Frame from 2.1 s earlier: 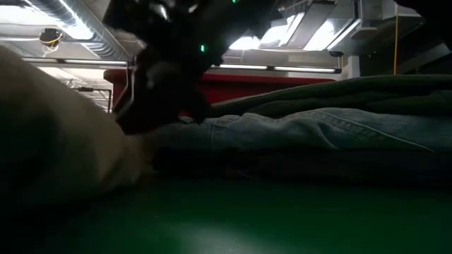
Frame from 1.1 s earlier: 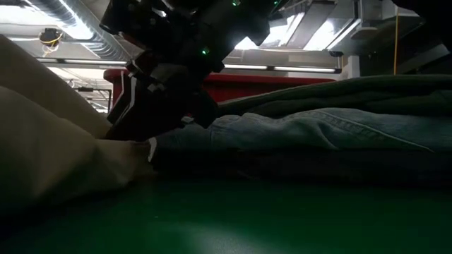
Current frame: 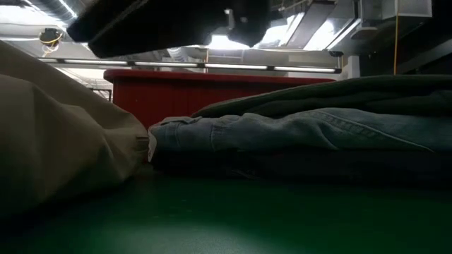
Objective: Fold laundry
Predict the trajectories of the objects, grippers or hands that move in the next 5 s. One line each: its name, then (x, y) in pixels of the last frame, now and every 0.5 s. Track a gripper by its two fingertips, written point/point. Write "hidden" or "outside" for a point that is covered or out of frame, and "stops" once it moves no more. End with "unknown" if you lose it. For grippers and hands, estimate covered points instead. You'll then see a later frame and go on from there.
khaki trousers: (51, 134) (51, 134) (52, 133) (54, 131) (56, 128) (56, 128) (51, 136) (51, 144) stops
right gripper: (67, 30)/(97, 57) (59, 18)/(93, 44) (54, 10)/(91, 37) (54, 10)/(91, 36) (54, 10)/(91, 36) (54, 8)/(90, 33) (41, 35)/(55, 49) (81, 118)/(100, 138) (81, 100)/(97, 124) (89, 78)/(97, 99) (103, 97)/(108, 114)

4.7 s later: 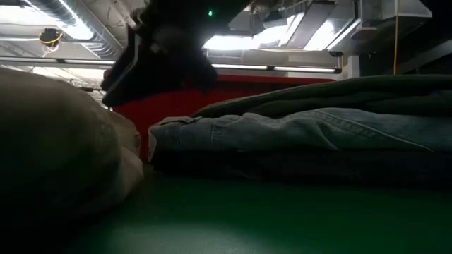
khaki trousers: (54, 147) (52, 146) (50, 144) (50, 144) (50, 145) (48, 148) (46, 151) (46, 152) (47, 152) (48, 151) (48, 148)
right gripper: (102, 86)/(106, 105) (105, 105)/(110, 120) (108, 123)/(114, 135) (107, 103)/(113, 114) (105, 84)/(112, 96) (107, 104)/(113, 117) (109, 125)/(115, 138) (110, 133)/(118, 144) (112, 132)/(121, 140) (116, 134)/(126, 141) (118, 131)/(127, 140)

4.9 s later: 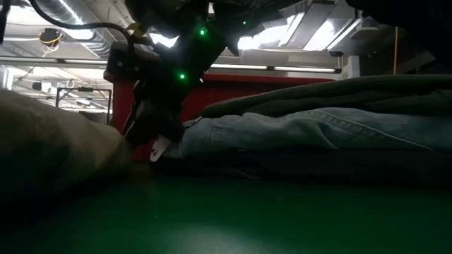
khaki trousers: (48, 148) (49, 149) (50, 149) (51, 150) (51, 150) (51, 150) (51, 150) (51, 150) (53, 149) (54, 148) (58, 149)
right gripper: (121, 138)/(131, 147) (103, 102)/(112, 112) (84, 66)/(94, 77) (87, 59)/(96, 68) (143, 50)/(152, 56) (217, 22)/(228, 24) (284, 34)/(312, 22) (279, 75)/(313, 44) (208, 89)/(203, 51) (184, 70)/(164, 27) (188, 71)/(169, 25)

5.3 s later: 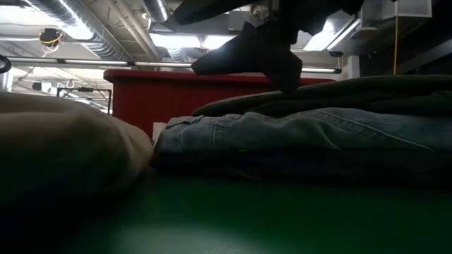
khaki trousers: (64, 150) (71, 152) (71, 148) (72, 143) (79, 133) (67, 102) (66, 92) (69, 89) (97, 73) (131, 54) (168, 40)
dark green folded garment: (339, 97) (339, 99) (332, 99) (325, 98) (322, 98) stops
light blue folded jeans: (305, 133) (307, 135) (301, 137) (295, 139) (292, 138) (290, 135) stops
dark navy folded jeans: (311, 166) (311, 166) (307, 166) (303, 167) stops
right gripper: (192, 68)/(174, 17) (172, 143)/(146, 106) (155, 157)/(135, 106) (138, 170)/(124, 106) (137, 144)/(129, 111) (126, 107)/(121, 87) (119, 66)/(115, 49) (114, 23)/(110, 9) outside outside outside

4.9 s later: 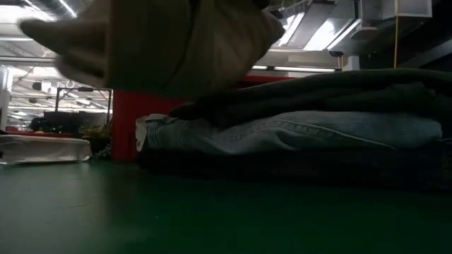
khaki trousers: (159, 39) (202, 43) (240, 48) (255, 57) (266, 63) (270, 64) stops
left gripper: outside outside (188, 58)/(194, 57) (182, 67)/(188, 66) (178, 72)/(185, 70) (179, 70)/(186, 68) (180, 68)/(187, 66) (188, 57)/(197, 52) (208, 33)/(219, 23) (210, 73)/(223, 67) (207, 78)/(223, 73)
right gripper: outside outside outside outside outside outside outside (330, 31)/(342, 27) (326, 34)/(339, 30) (318, 39)/(331, 34) (320, 40)/(333, 35)

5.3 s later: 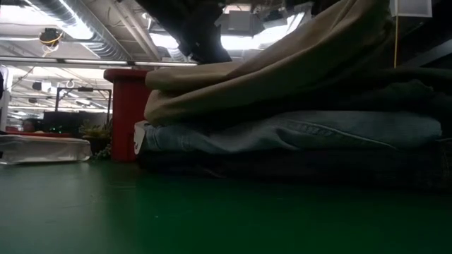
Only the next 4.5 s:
khaki trousers: (275, 67) (275, 67) (273, 64) (275, 66) (280, 84) (285, 101) (290, 112) (291, 101) (291, 99) (291, 91)
left gripper: (215, 76)/(232, 71) (205, 82)/(220, 78) (194, 76)/(208, 73) (198, 77)/(215, 74) (191, 81)/(204, 79) (183, 88)/(191, 87) (173, 97)/(182, 95) (189, 79)/(196, 76) (202, 89)/(213, 86) (187, 94)/(200, 91)
right gripper: (326, 38)/(339, 34) (321, 41)/(335, 37) (314, 41)/(328, 37) (323, 40)/(338, 35) (329, 61)/(352, 57) (341, 83)/(372, 81) (363, 84)/(398, 86) (337, 24)/(362, 17) (311, 59)/(325, 48) (318, 72)/(335, 67)

